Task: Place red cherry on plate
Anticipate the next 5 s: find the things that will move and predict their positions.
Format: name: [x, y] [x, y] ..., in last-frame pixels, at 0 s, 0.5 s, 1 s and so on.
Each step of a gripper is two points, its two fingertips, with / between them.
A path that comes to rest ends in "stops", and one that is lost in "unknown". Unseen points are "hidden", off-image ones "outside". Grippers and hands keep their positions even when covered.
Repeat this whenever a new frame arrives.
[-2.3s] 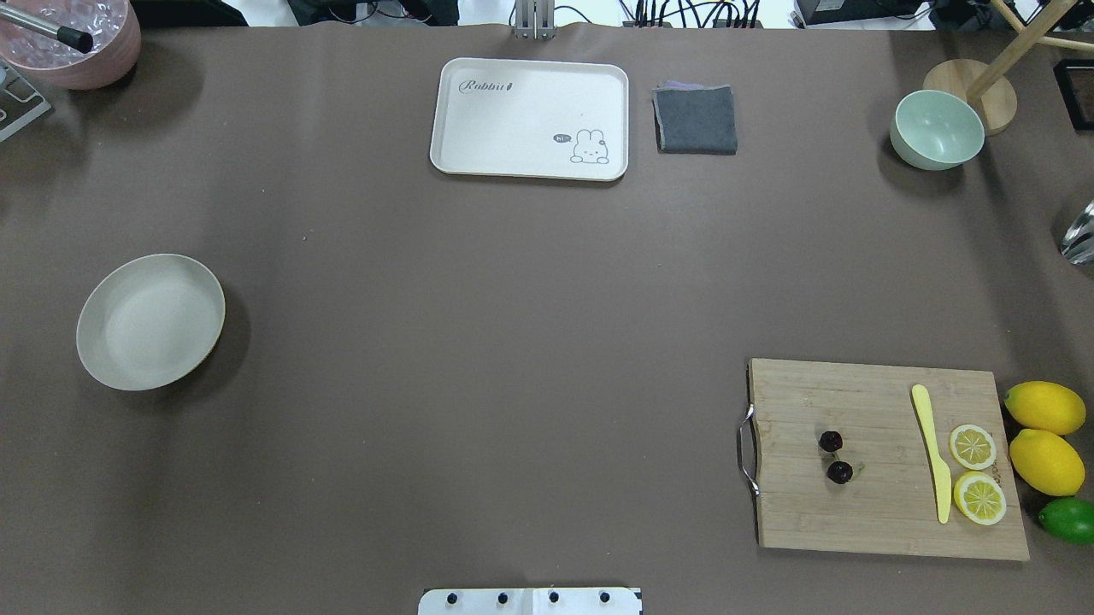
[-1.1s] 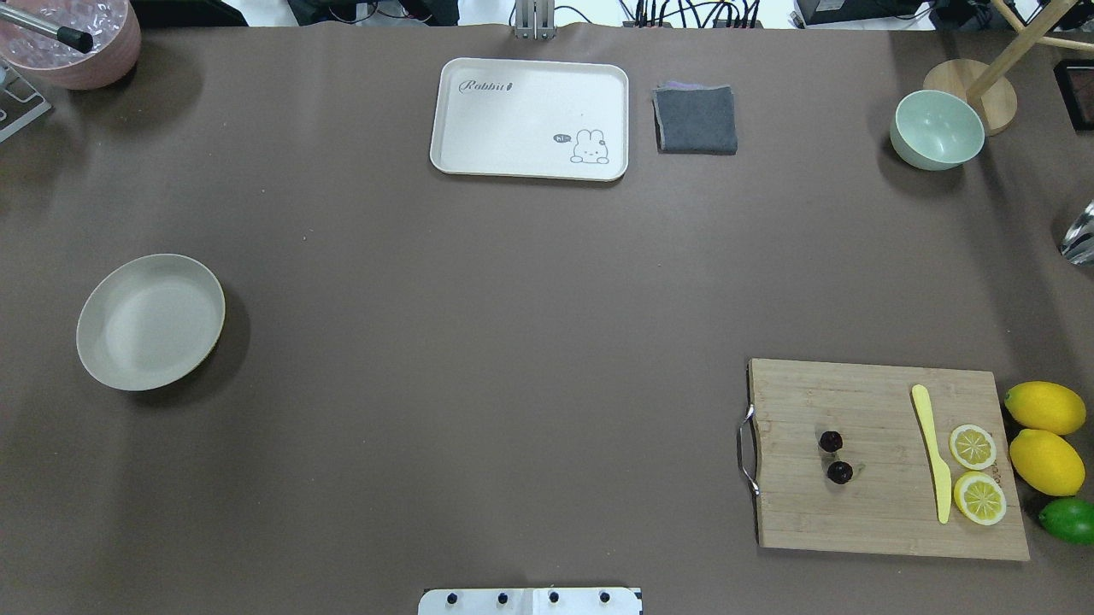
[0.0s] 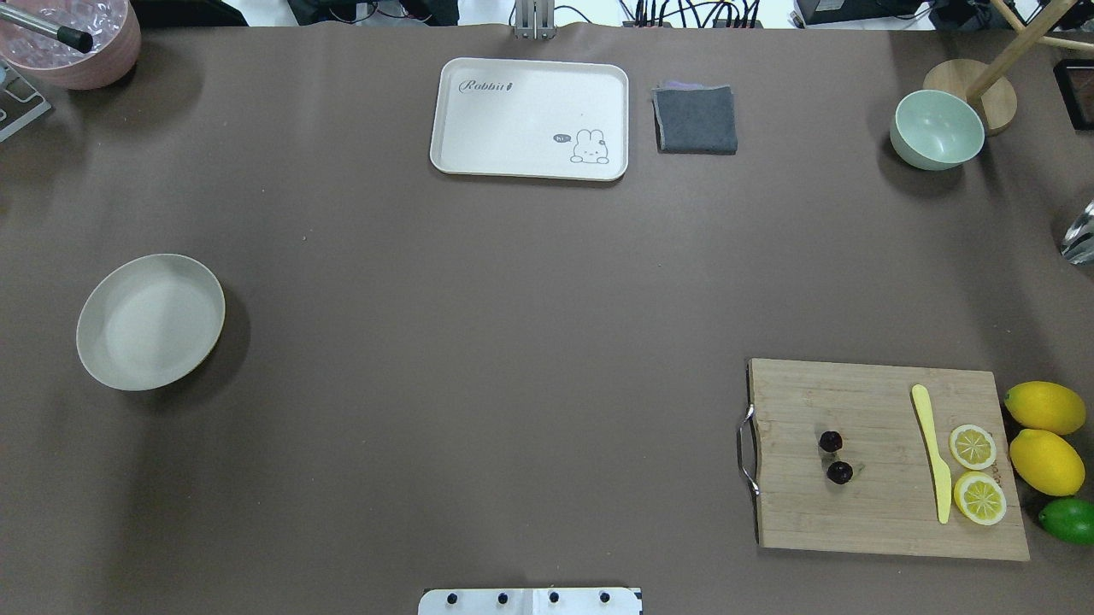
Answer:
round cream plate: [150, 321] [150, 321] [150, 321] [150, 321] [150, 321] [150, 321] [150, 321] [150, 321] [156, 332] [160, 336] [215, 270]
robot's left gripper: outside outside outside outside/[0, 310] [7, 294]/[40, 302] [36, 289]/[74, 299] [79, 299]/[118, 307] [88, 303]/[119, 310] [100, 317]/[107, 319] [100, 323]/[101, 324] [140, 276]/[141, 276]

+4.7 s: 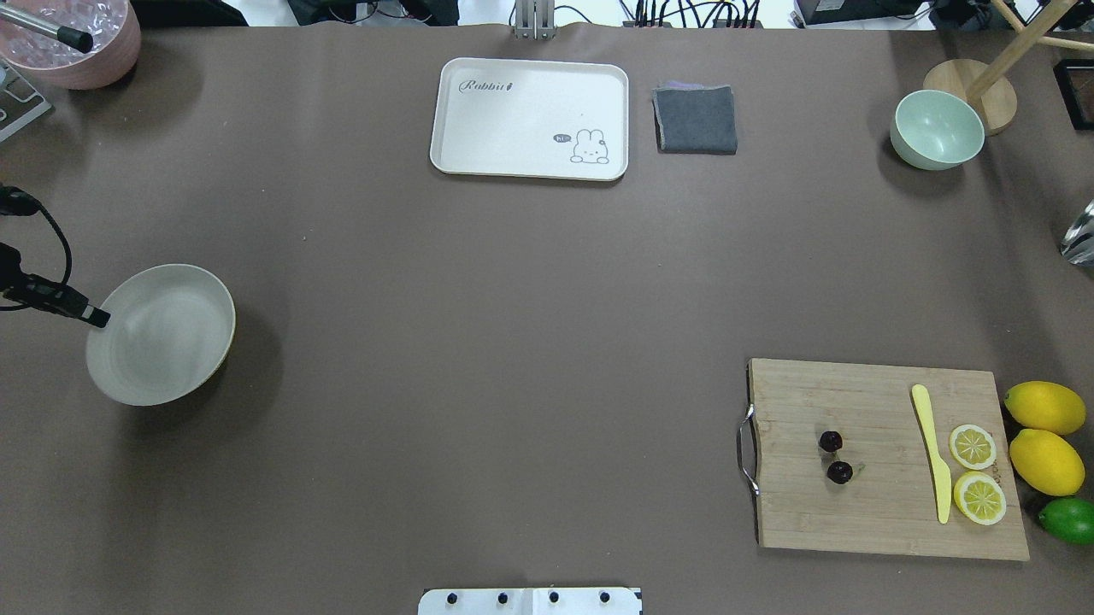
round cream plate: [161, 335] [248, 231] [334, 254] [420, 297] [506, 341] [527, 354] stops
robot's left gripper: [106, 316]/[108, 316] [176, 242]/[178, 242] [339, 207]/[341, 206] [439, 279]/[442, 278] [455, 341]/[458, 341] [458, 354]/[461, 354] [425, 334]/[471, 334] [301, 257]/[362, 253] [107, 215]/[160, 214] [21, 215]/[68, 214] [4, 227]/[51, 225]
robot's right gripper: outside outside outside outside outside outside outside outside outside [970, 258]/[1043, 259] [850, 302]/[921, 295]

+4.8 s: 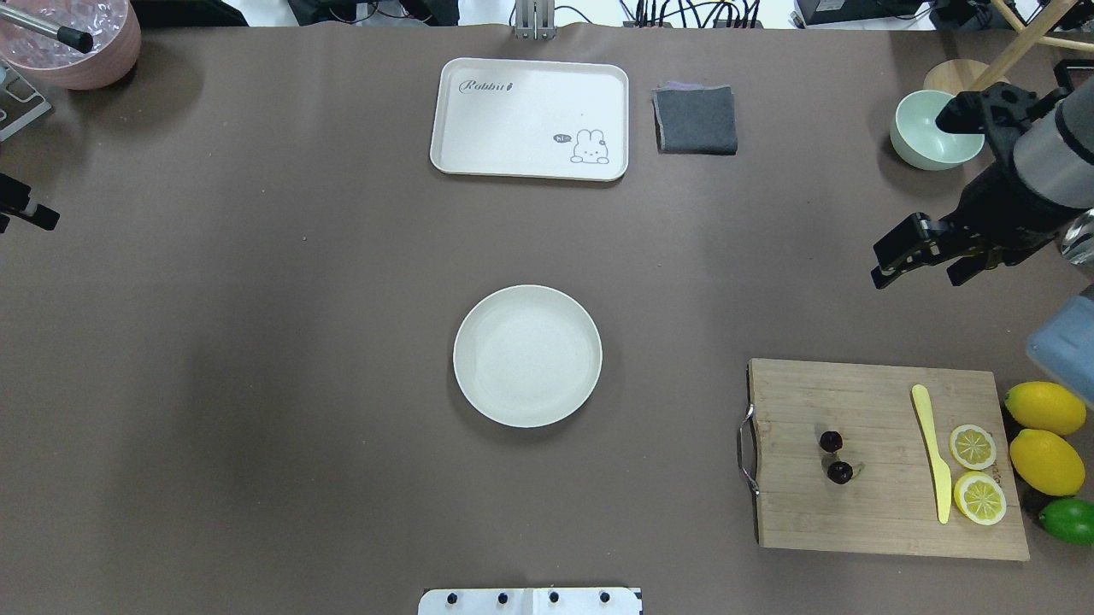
pair of dark red cherries: [836, 456] [836, 456] [836, 456] [836, 456] [836, 456] [836, 456] [836, 456] [834, 457] [832, 441] [795, 367] [719, 300]
robot's left gripper: [7, 224]/[54, 222] outside/[46, 225] outside/[46, 220] outside/[43, 221] outside/[40, 220] outside/[37, 220] outside/[31, 225] stops
robot's right gripper: [880, 282]/[954, 278] [836, 338]/[906, 324] [857, 396]/[924, 384] [831, 439]/[898, 428] [828, 456]/[892, 444] [822, 453]/[879, 441] [829, 452]/[862, 445] [836, 454]/[845, 452] [835, 441]/[845, 440] [807, 349]/[819, 349] [709, 273]/[722, 272]

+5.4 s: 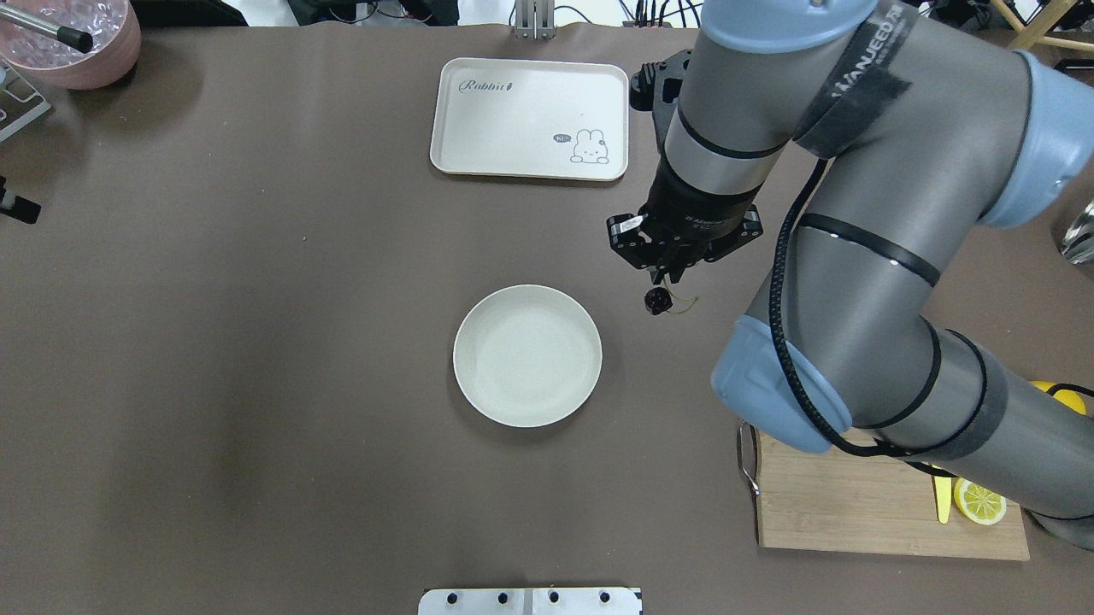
pair of dark red cherries: [660, 290] [604, 329] [566, 342] [531, 350] [512, 363] [529, 384] stops
robot's left gripper: outside/[35, 216] outside/[38, 214] outside/[24, 205] outside outside outside outside outside outside outside outside
robot's right gripper: [659, 275]/[672, 274] [605, 319]/[616, 317] [539, 325]/[550, 324] [491, 336]/[501, 335] [519, 355]/[528, 353] [530, 376]/[540, 373] [516, 376]/[550, 367] [499, 342]/[572, 326] [601, 289]/[682, 276] [853, 214]/[937, 200] outside

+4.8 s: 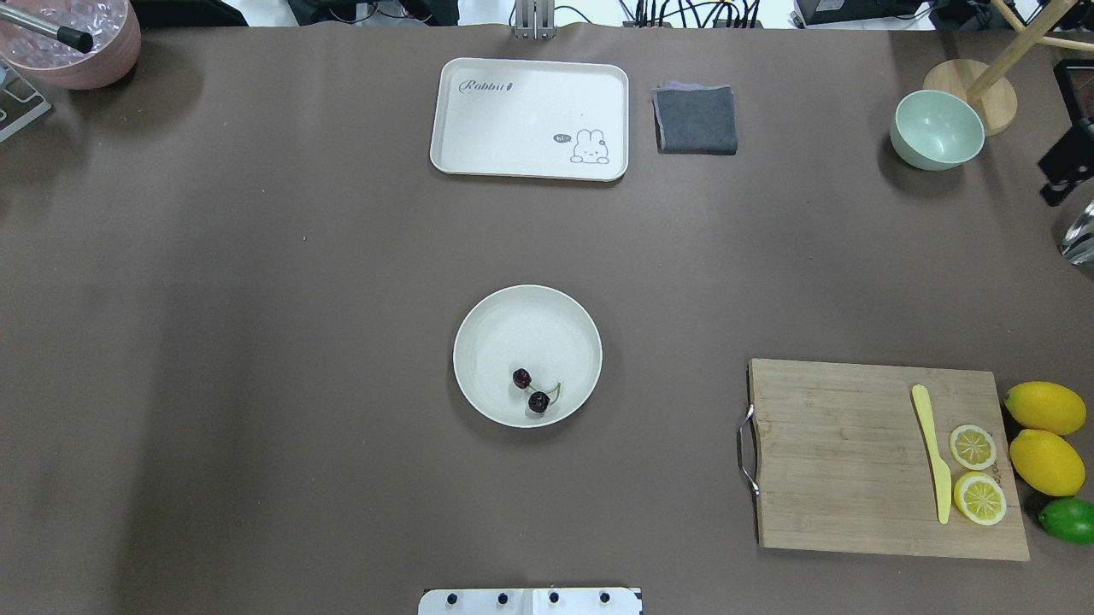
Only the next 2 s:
robot's right gripper: [1044, 200]/outside outside outside outside outside

